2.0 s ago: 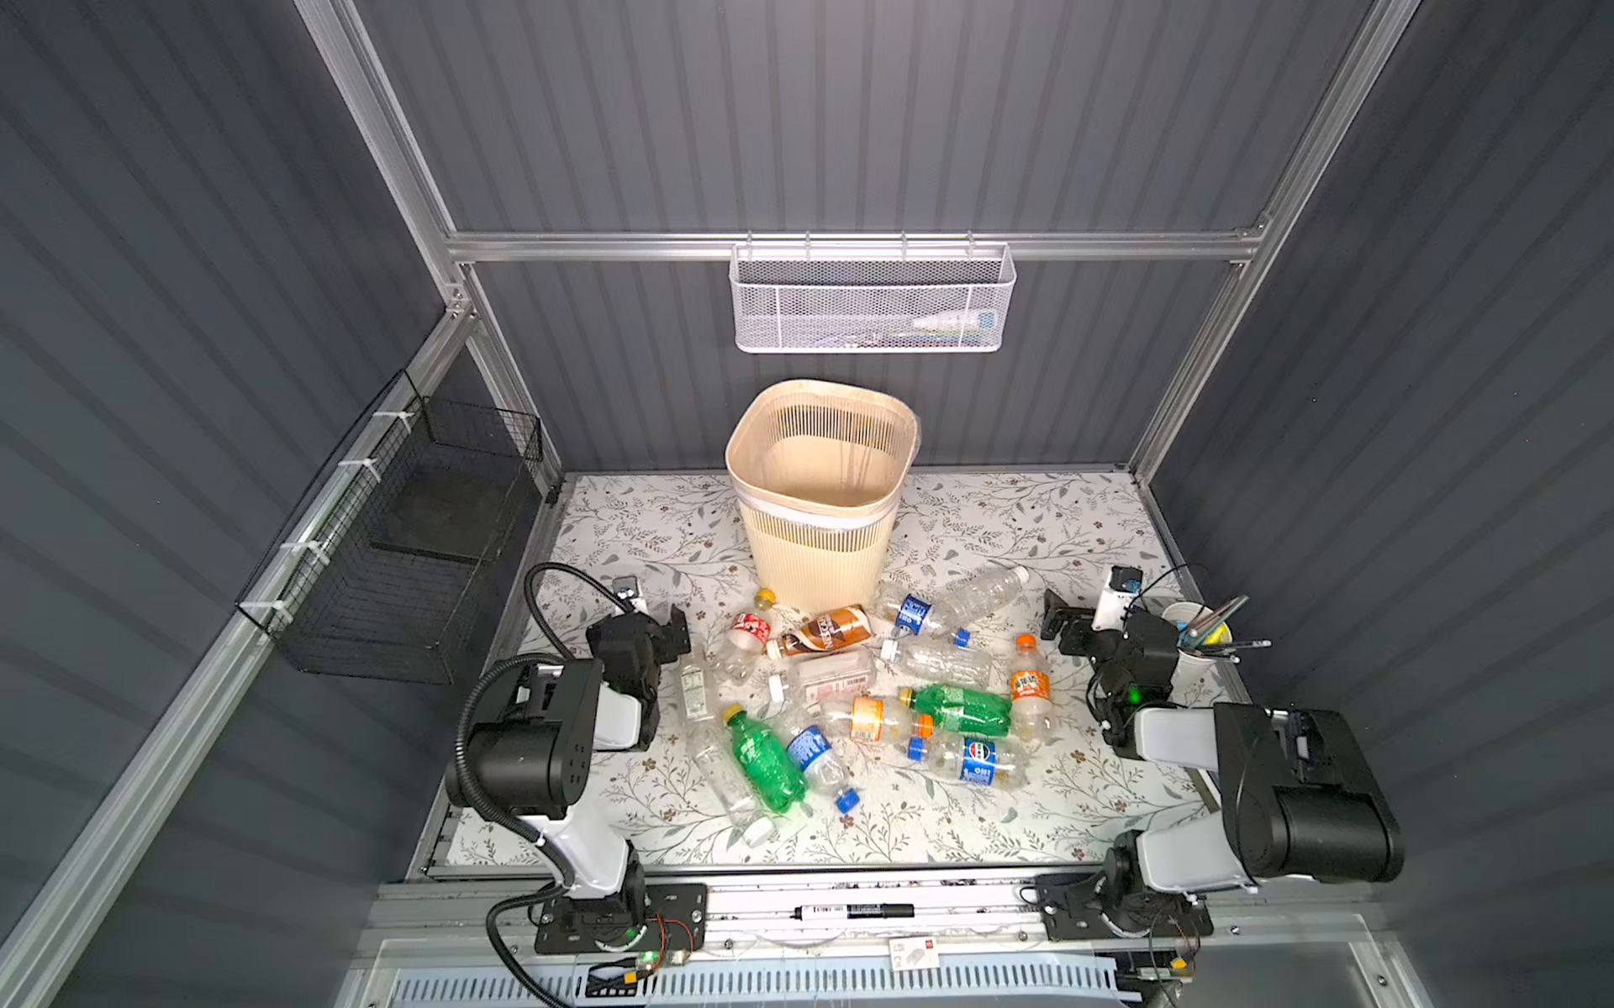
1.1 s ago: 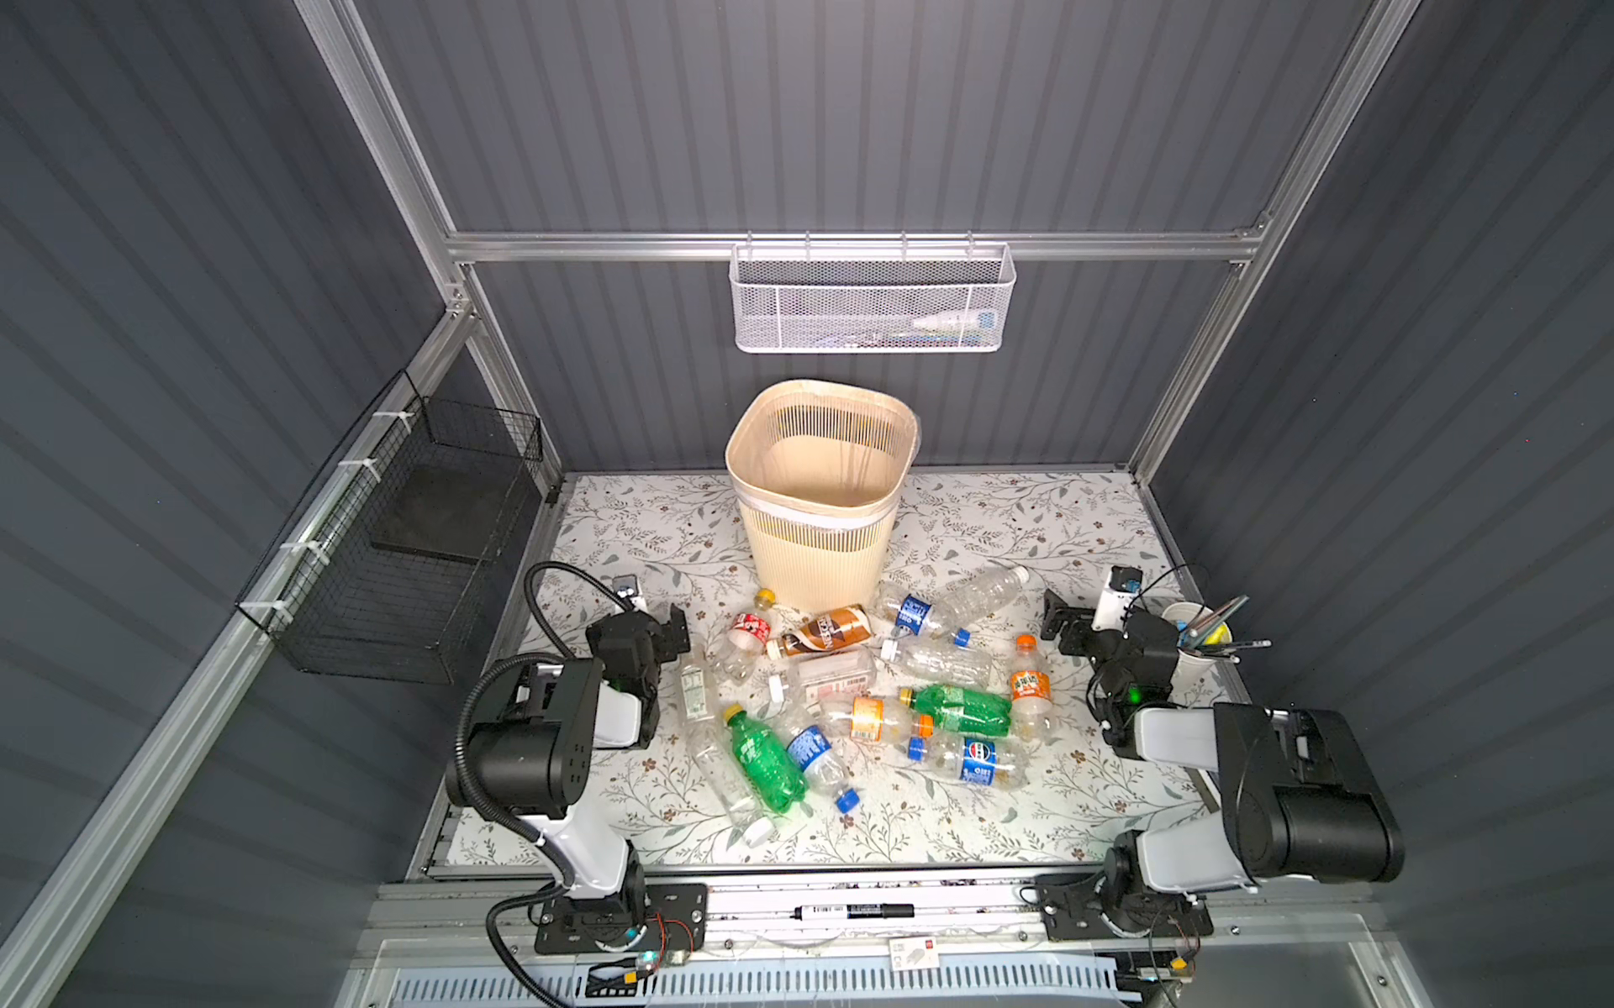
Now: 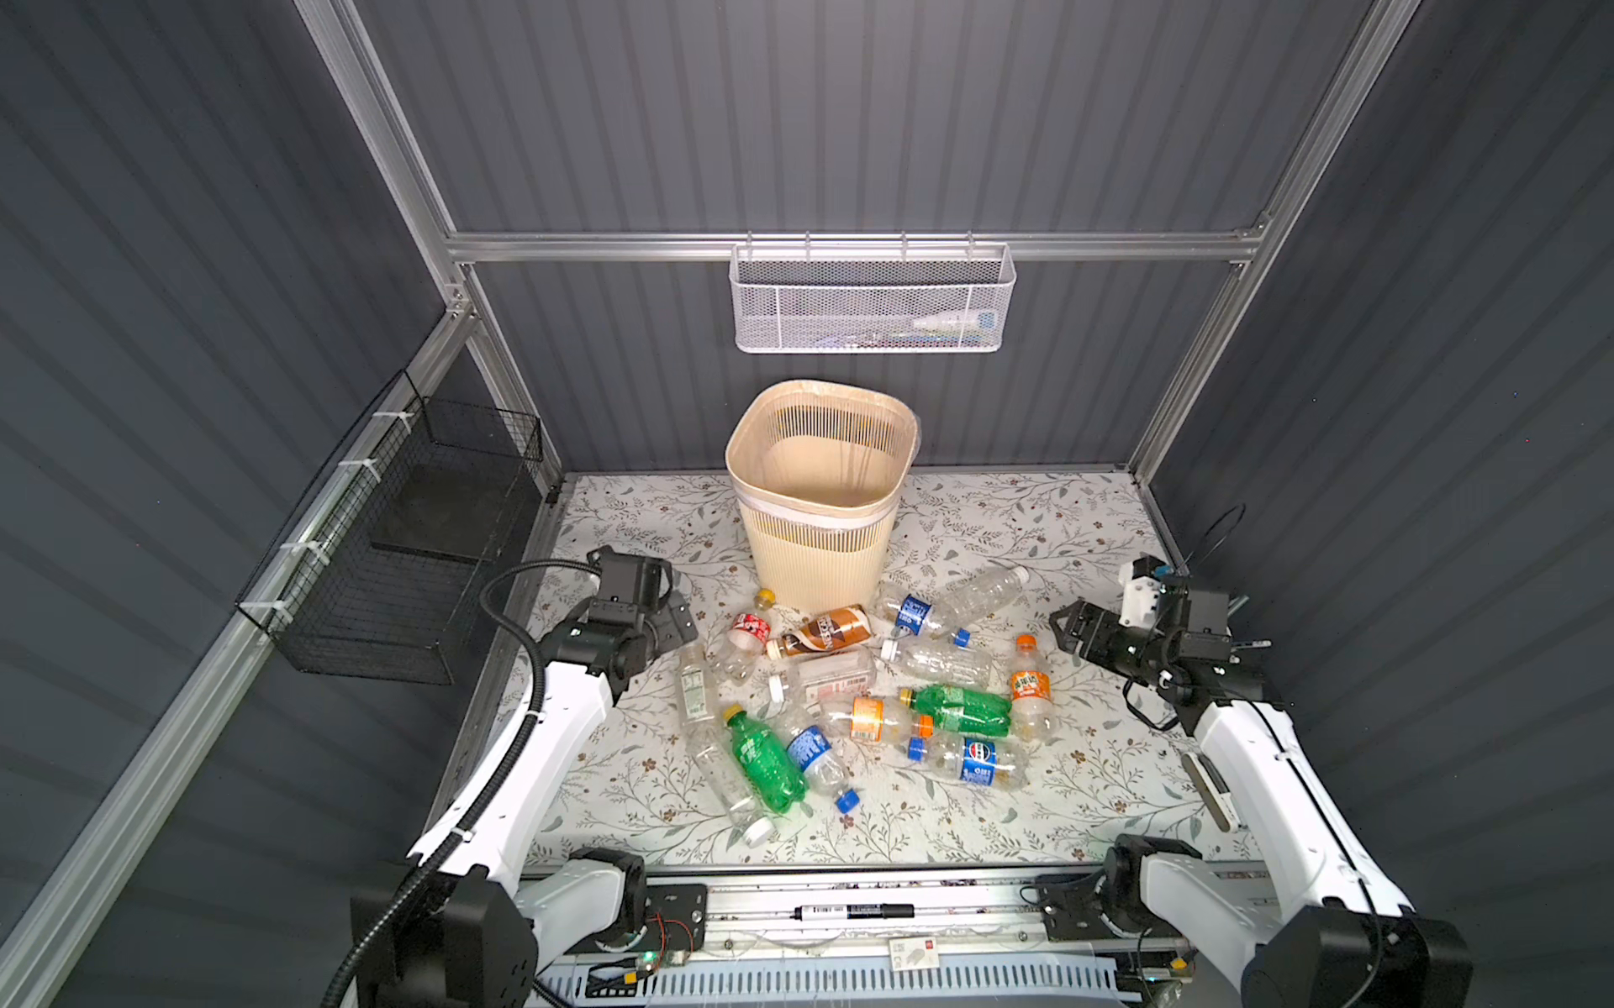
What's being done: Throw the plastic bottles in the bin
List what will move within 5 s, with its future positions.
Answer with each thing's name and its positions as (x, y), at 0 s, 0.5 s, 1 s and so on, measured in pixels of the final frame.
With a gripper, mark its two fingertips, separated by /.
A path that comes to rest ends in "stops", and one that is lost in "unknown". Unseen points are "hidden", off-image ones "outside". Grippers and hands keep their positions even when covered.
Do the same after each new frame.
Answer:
clear bottle with white label: (696, 688) (696, 688) (696, 688) (696, 688) (694, 678) (607, 417) hidden hidden hidden hidden hidden
orange-capped soda bottle: (1029, 688) (1029, 688) (1029, 688) (1029, 688) (1029, 688) (1029, 688) (1029, 688) (1029, 688) (1029, 688) (1032, 688) (1047, 645)
left gripper: (694, 635)/(663, 650) (714, 675)/(683, 696) (719, 685)/(682, 703) (719, 691)/(679, 709) (715, 679)/(676, 697) (645, 452)/(597, 461) (801, 438)/(791, 474) (770, 432)/(776, 485) (715, 515)/(729, 558) (706, 585)/(714, 617) (716, 600)/(721, 630)
right gripper: (1057, 610)/(1059, 645) (1042, 633)/(1034, 663) (1046, 633)/(1038, 666) (1050, 635)/(1041, 667) (1054, 631)/(1045, 666) (1076, 606)/(1069, 641) (1072, 596)/(1066, 631) (1069, 597)/(1064, 632) (1035, 629)/(1026, 665) (1019, 678)/(1049, 698) (1032, 645)/(1062, 660)

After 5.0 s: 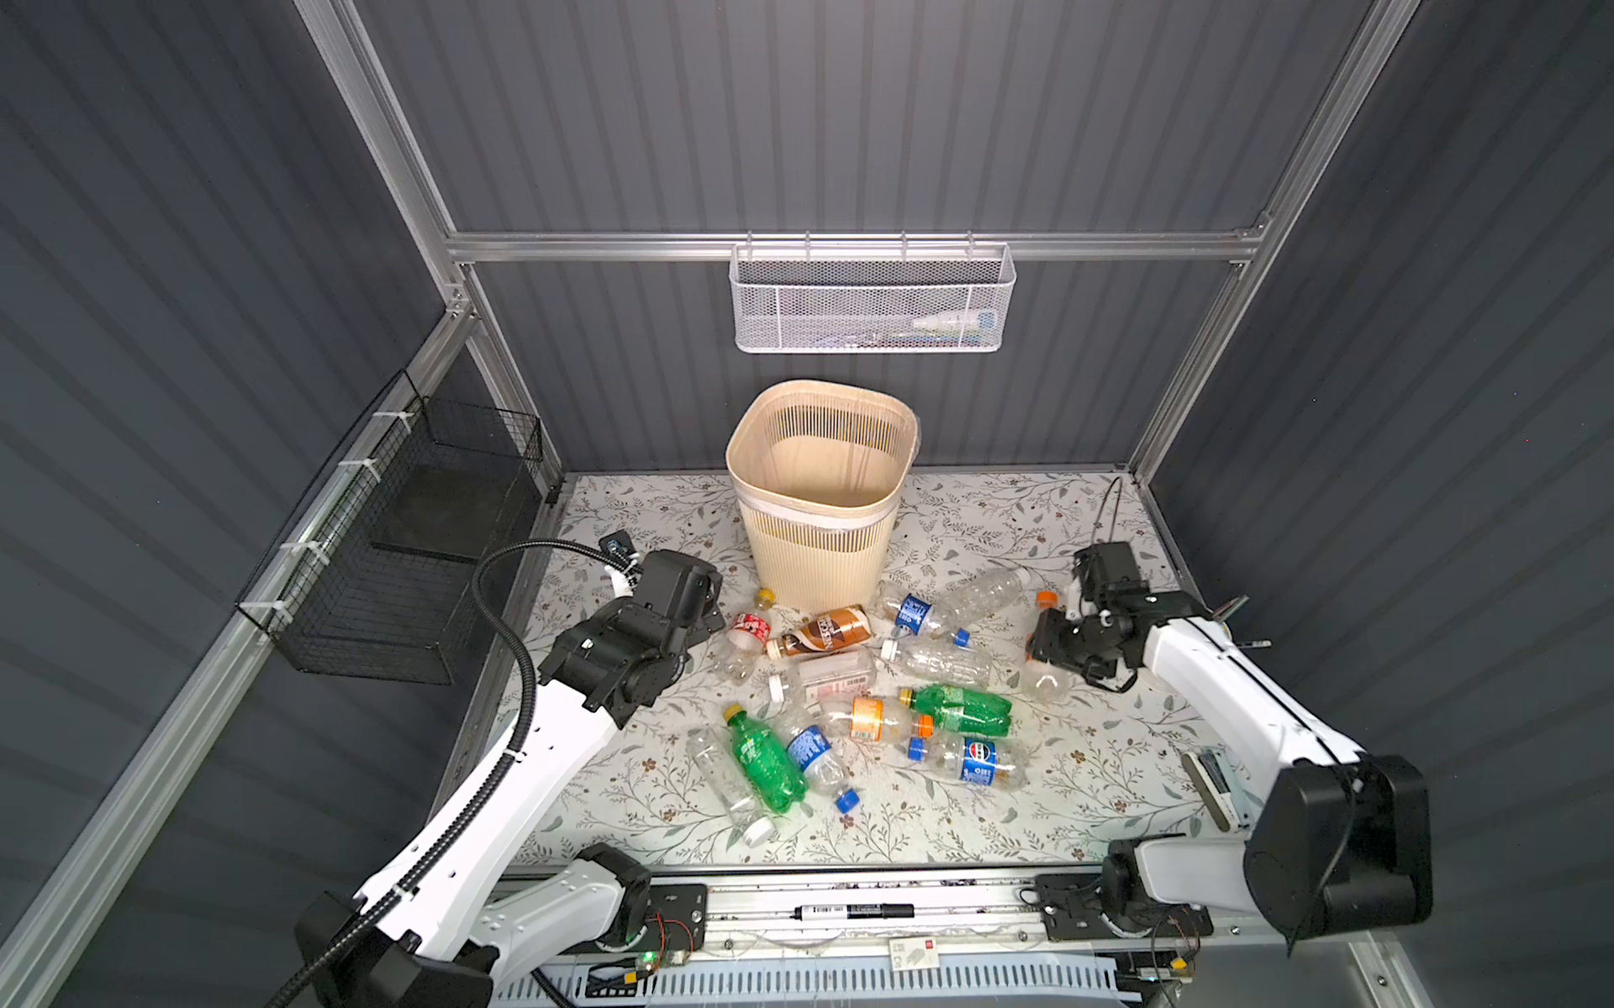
orange-capped soda bottle: (1047, 645) (1163, 355) (905, 436) hidden hidden hidden hidden hidden hidden hidden hidden
clear bottle with white cap: (729, 784) (729, 784) (729, 784) (729, 784) (729, 784) (725, 785) (717, 742) (721, 547) (812, 428) hidden hidden
left gripper: (716, 600)/(721, 630) (726, 638)/(719, 670) (733, 672)/(713, 706) (749, 720)/(715, 755) (751, 773)/(708, 804) (746, 787)/(703, 817) (738, 746)/(697, 774) (755, 555)/(710, 575) (832, 438)/(798, 461) (803, 447)/(801, 499) (770, 532)/(778, 581)
right gripper: (1032, 645)/(1062, 660) (1142, 363)/(1163, 421) (1006, 381)/(1026, 426) (1007, 451)/(1026, 495) (1034, 543)/(1043, 580) (1037, 569)/(1047, 604) (1041, 573)/(1050, 608) (1062, 574)/(1065, 610) (1069, 573)/(1074, 615) (1053, 590)/(1062, 627) (988, 647)/(1002, 684)

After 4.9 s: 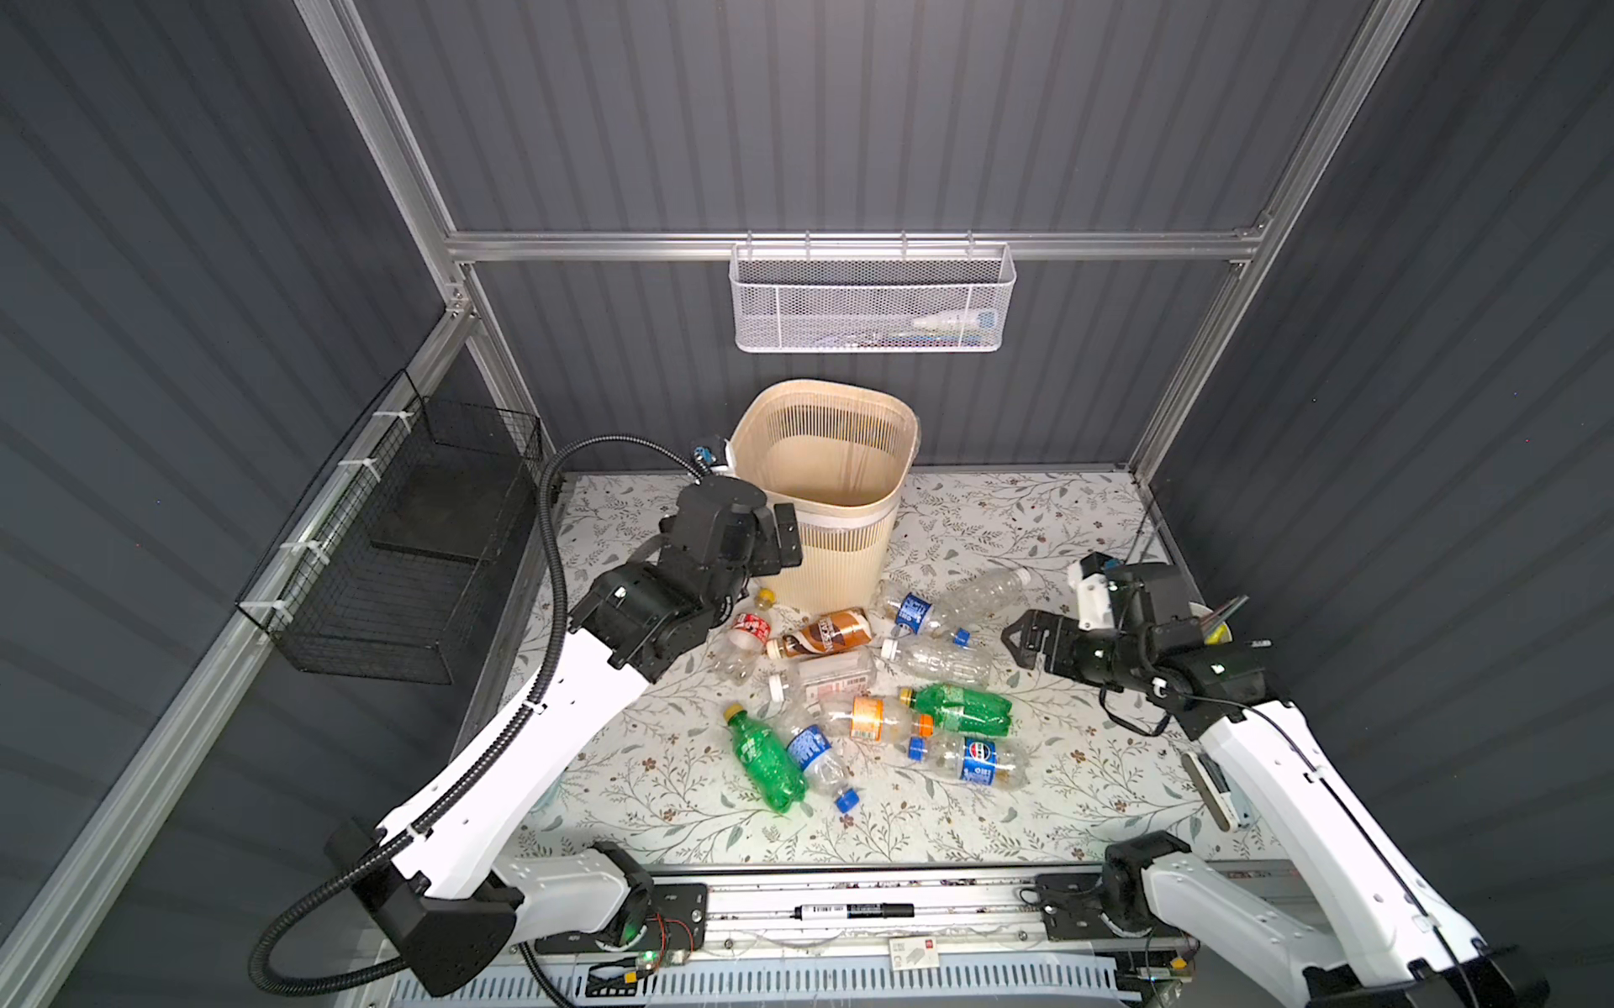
blue-label Pepsi bottle: (971, 759) (971, 759) (971, 759) (971, 765) (971, 774) (965, 719) (988, 500) (880, 406) (798, 489) stops
left gripper: (789, 507)/(797, 562) (730, 589)/(737, 627) (723, 626)/(725, 660) (717, 651)/(717, 683) (714, 655)/(714, 687) (714, 661)/(714, 693) (722, 684)/(715, 718) (748, 716)/(722, 749) (773, 738)/(737, 771) (783, 756)/(741, 790) (785, 768)/(742, 804)
right gripper: (1006, 630)/(1021, 665) (948, 688)/(961, 729) (936, 724)/(947, 771) (934, 747)/(938, 798) (946, 752)/(940, 795) (950, 700)/(948, 744) (976, 489)/(988, 546) (887, 365)/(902, 415) (975, 407)/(997, 464) (1007, 534)/(1020, 580) (1026, 610)/(1034, 650)

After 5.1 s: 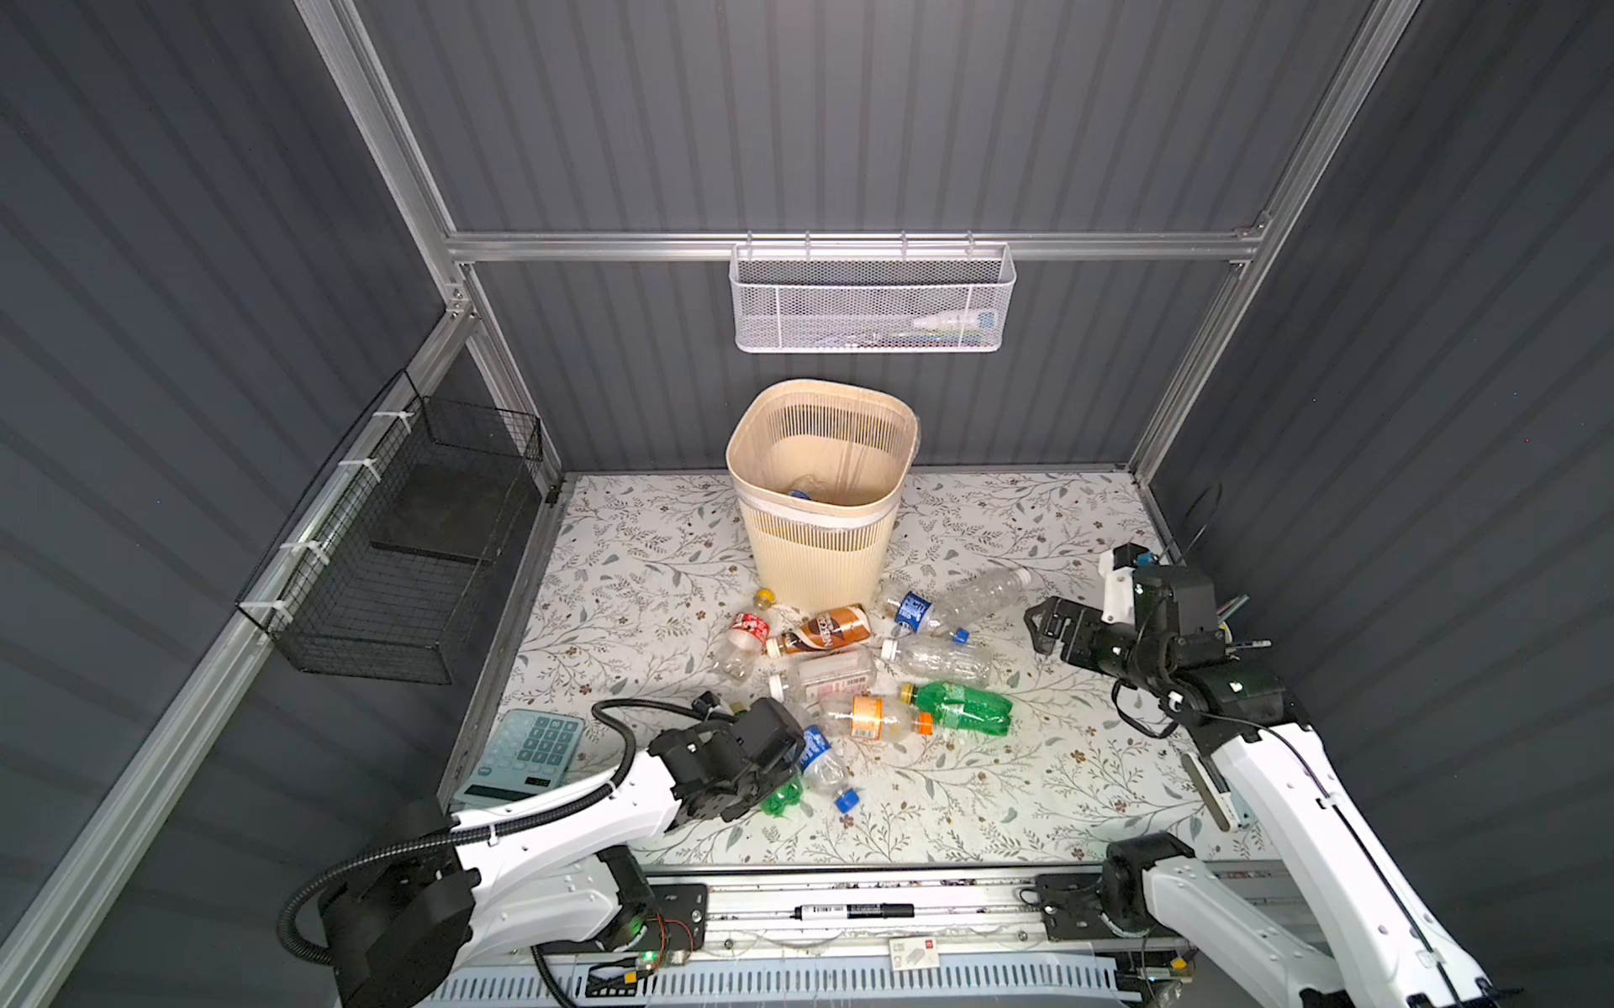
green bottle with yellow cap: (762, 761) (710, 599) (729, 394) (845, 491) hidden hidden hidden hidden hidden hidden hidden
blue-label water bottle: (815, 759) (815, 759) (815, 759) (815, 759) (815, 759) (815, 759) (815, 759) (813, 760) (811, 735) (825, 610) (856, 415)
left gripper: (782, 769)/(741, 806) (746, 615)/(701, 637) (765, 426)/(720, 442) (853, 428)/(856, 480) (782, 465)/(789, 524) (719, 581)/(733, 631) (695, 666)/(705, 701) (681, 701)/(689, 734) (685, 699)/(692, 732) (700, 689)/(706, 721) (722, 678)/(731, 710)
right gripper: (1026, 610)/(1034, 650) (1044, 605)/(1050, 646) (1065, 588)/(1070, 636) (1045, 603)/(1056, 645) (1010, 623)/(1024, 661) (887, 668)/(898, 711) (783, 727)/(809, 758) (778, 754)/(816, 747) (784, 733)/(823, 719) (800, 607)/(835, 609) (833, 404)/(856, 444)

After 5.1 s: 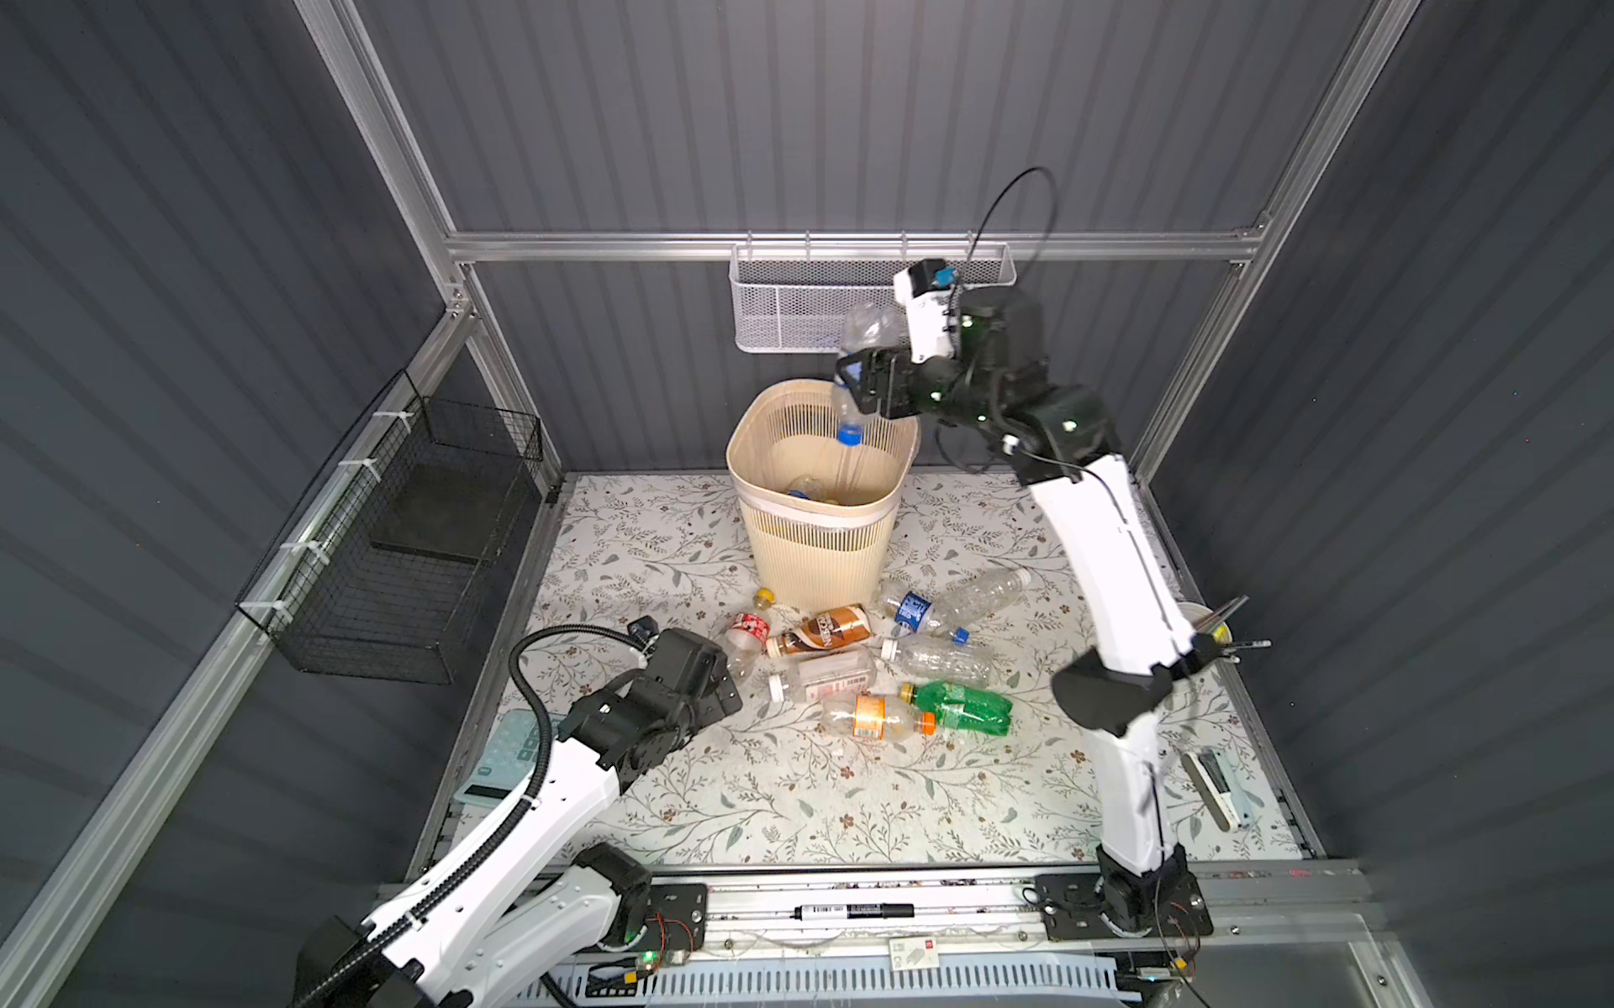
blue-label water bottle: (863, 375) (813, 496) (807, 494) (807, 494) (807, 494) (807, 494) hidden hidden (807, 494) stops
bottle with orange-white label: (875, 718) (875, 718) hidden hidden hidden hidden (825, 491) (839, 487) (852, 491) stops
left gripper: (726, 675)/(736, 708) (824, 687)/(815, 728) (919, 730)/(895, 771) (906, 740)/(889, 785) (899, 733)/(881, 773) (903, 717)/(885, 757) (847, 524)/(799, 509) (881, 434)/(866, 485) (779, 418)/(784, 501) (719, 575)/(736, 630) (725, 645)/(732, 677)
right gripper: (840, 363)/(860, 411) (956, 470)/(973, 519) (1054, 596)/(1056, 639) (1051, 606)/(1051, 648) (1043, 610)/(1049, 650) (1039, 610)/(1047, 648) (1039, 610)/(1047, 648) (1044, 603)/(1051, 648) (1021, 620)/(1034, 658) (933, 675)/(948, 721) (926, 691)/(945, 734)

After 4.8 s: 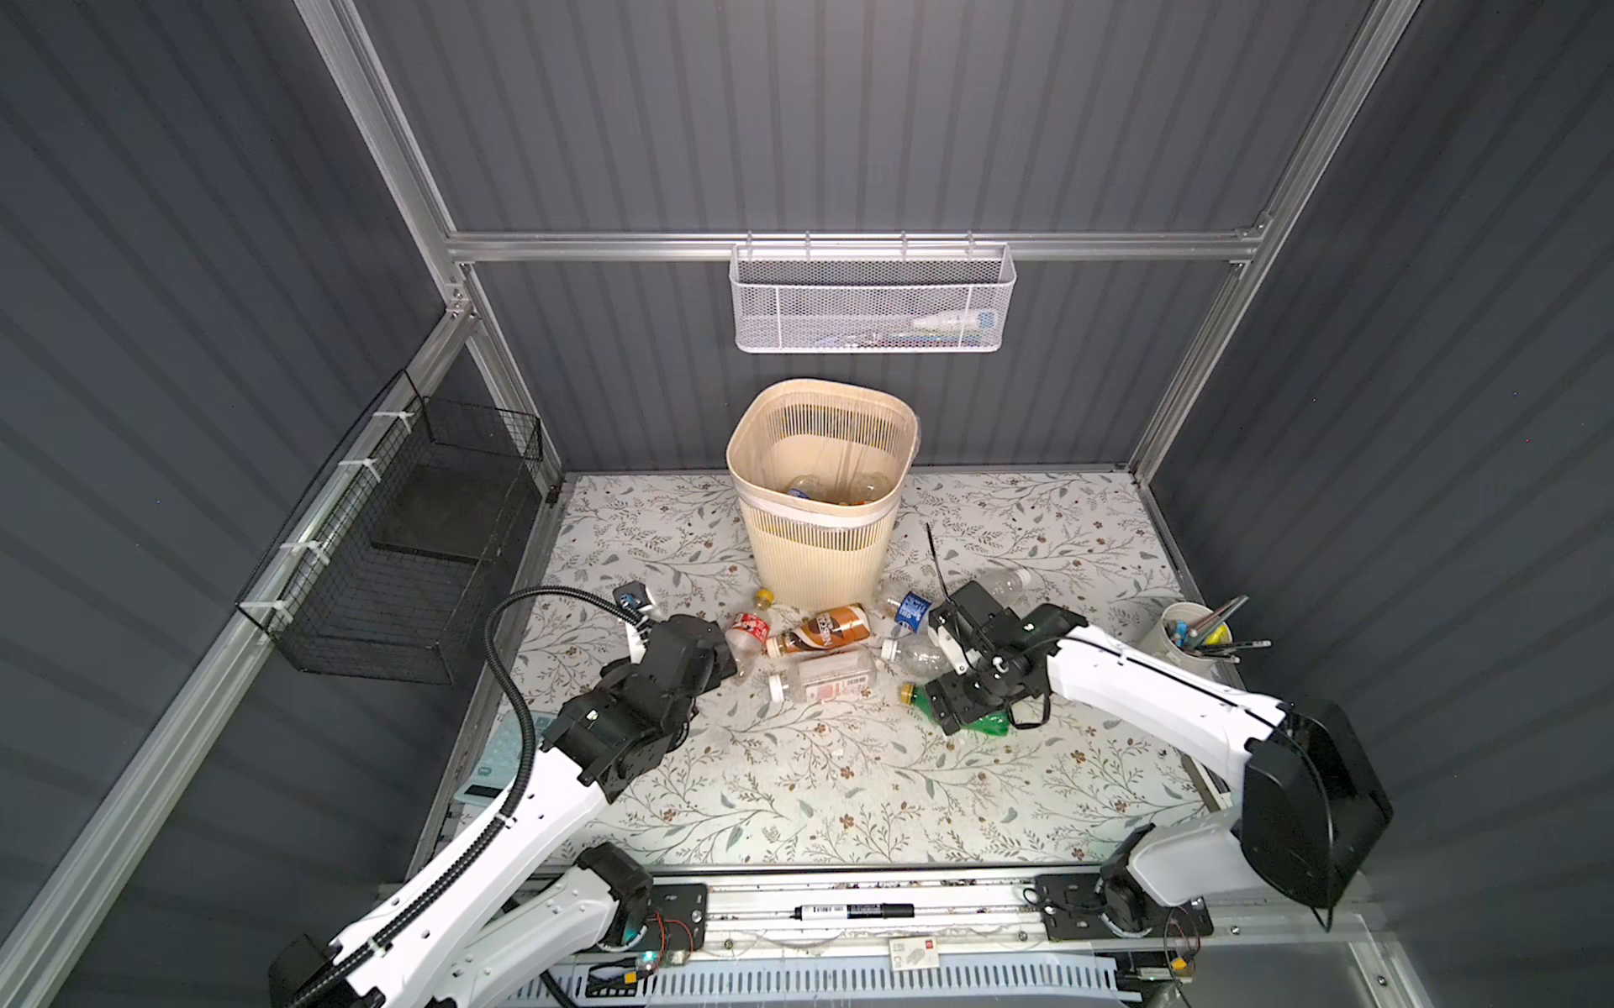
green bottle with yellow cap: (958, 708) (959, 709) (962, 712) (962, 722) (961, 726) (959, 735) (963, 626) (973, 445) (870, 455) (821, 488) (822, 486)
left gripper: (724, 638)/(731, 673) (727, 653)/(734, 683) (728, 657)/(736, 687) (729, 659)/(736, 690) (729, 664)/(736, 694) (729, 667)/(736, 697) (730, 668)/(738, 701) (752, 663)/(756, 701) (784, 660)/(779, 704) (841, 672)/(820, 715) (867, 692)/(838, 724)
right gripper: (931, 688)/(948, 733) (920, 696)/(940, 736) (917, 699)/(939, 740) (907, 696)/(930, 736) (911, 705)/(937, 745) (918, 719)/(946, 750) (939, 631)/(973, 667) (946, 452)/(978, 517) (910, 412)/(931, 474) (966, 486)/(976, 535) (1023, 585)/(1025, 629)

